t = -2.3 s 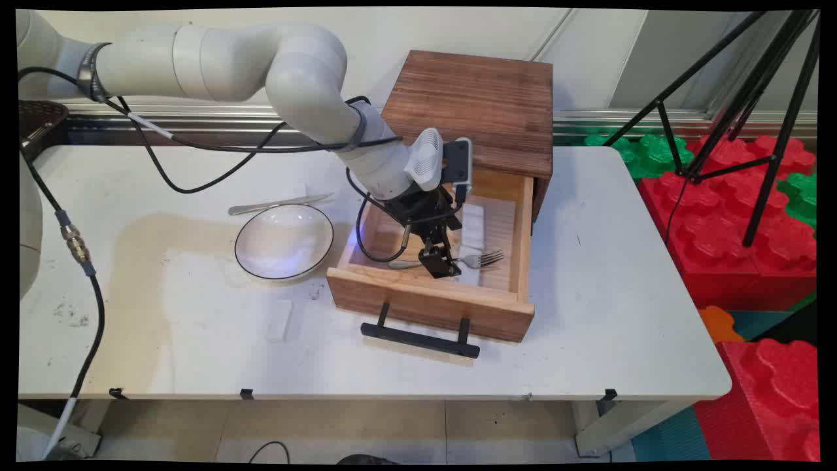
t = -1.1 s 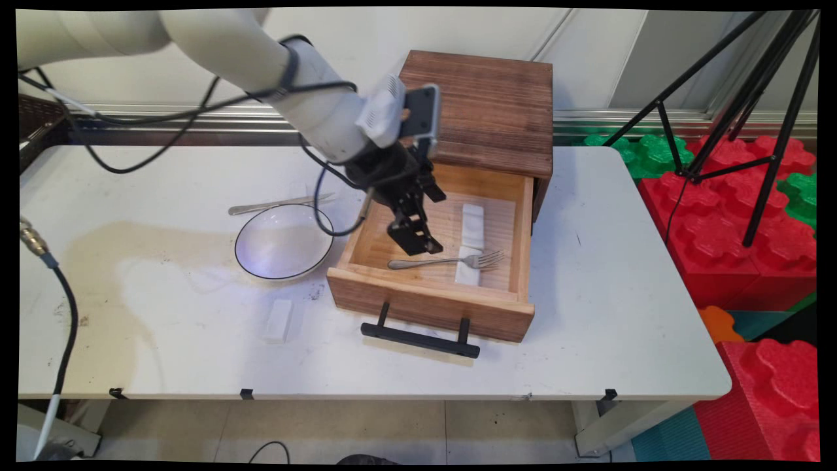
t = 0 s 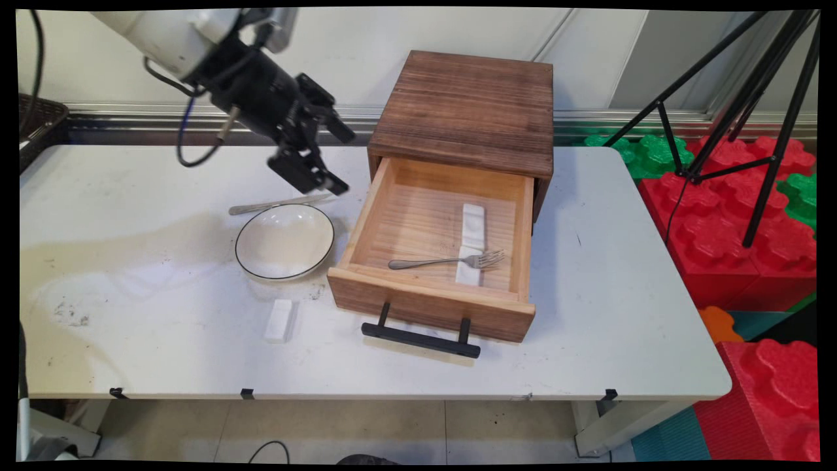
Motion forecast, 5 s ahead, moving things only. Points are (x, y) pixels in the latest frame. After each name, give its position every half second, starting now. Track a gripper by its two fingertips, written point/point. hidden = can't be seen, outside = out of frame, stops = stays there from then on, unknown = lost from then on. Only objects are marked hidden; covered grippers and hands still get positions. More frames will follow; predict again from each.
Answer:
black robot gripper: (344, 190)/(351, 137) (300, 186)/(307, 137) (256, 183)/(264, 136) (231, 188)/(239, 144) (234, 195)/(242, 156) (246, 201)/(252, 163) (253, 205)/(258, 169) (259, 209)/(263, 174) (263, 208)/(267, 182) (267, 204)/(269, 193) (267, 202)/(270, 192)

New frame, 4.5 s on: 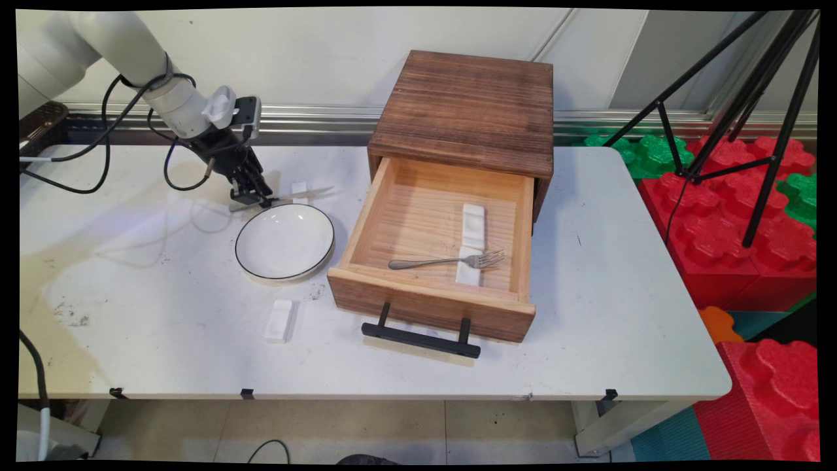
silver table knife: (281, 199) (281, 196) (281, 192) (279, 175) (288, 154) (322, 147) (374, 159) (416, 176) (446, 193) (455, 206) (456, 213)
black robot gripper: (267, 204)/(269, 194) (267, 201)/(270, 192) (268, 199)/(271, 191) (264, 183)/(268, 175) (272, 164)/(276, 155) (303, 158)/(307, 149) (352, 170)/(355, 161) (395, 185)/(398, 176) (426, 200)/(428, 191) (435, 212)/(438, 203) (439, 219)/(441, 210)

